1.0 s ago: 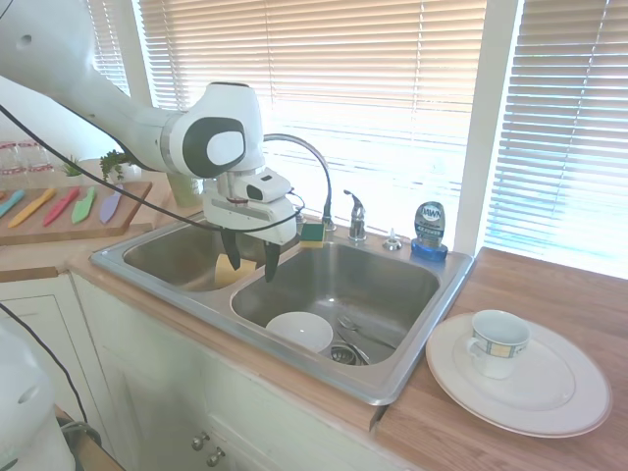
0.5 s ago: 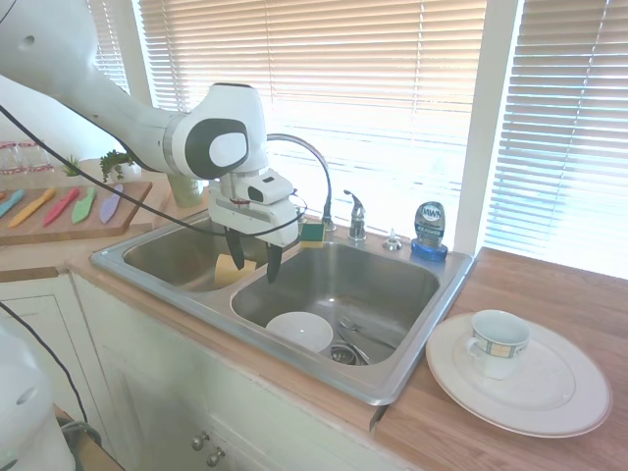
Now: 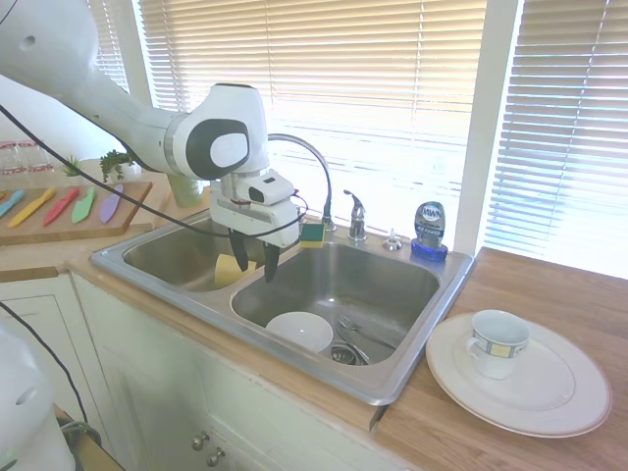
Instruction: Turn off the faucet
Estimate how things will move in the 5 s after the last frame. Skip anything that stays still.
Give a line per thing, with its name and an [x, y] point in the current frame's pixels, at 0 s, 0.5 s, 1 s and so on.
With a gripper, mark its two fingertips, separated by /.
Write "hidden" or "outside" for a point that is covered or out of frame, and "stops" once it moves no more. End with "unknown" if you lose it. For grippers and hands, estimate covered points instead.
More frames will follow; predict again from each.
gripper: [270, 277]/[244, 265] [270, 265]/[256, 259] [302, 231]/[299, 230] [333, 185]/[333, 185] [345, 179]/[345, 179] [351, 188]/[351, 188] [346, 196]/[346, 196] [343, 196]/[343, 196] [324, 195]/[324, 195] [301, 231]/[301, 231] [270, 250]/[270, 250]

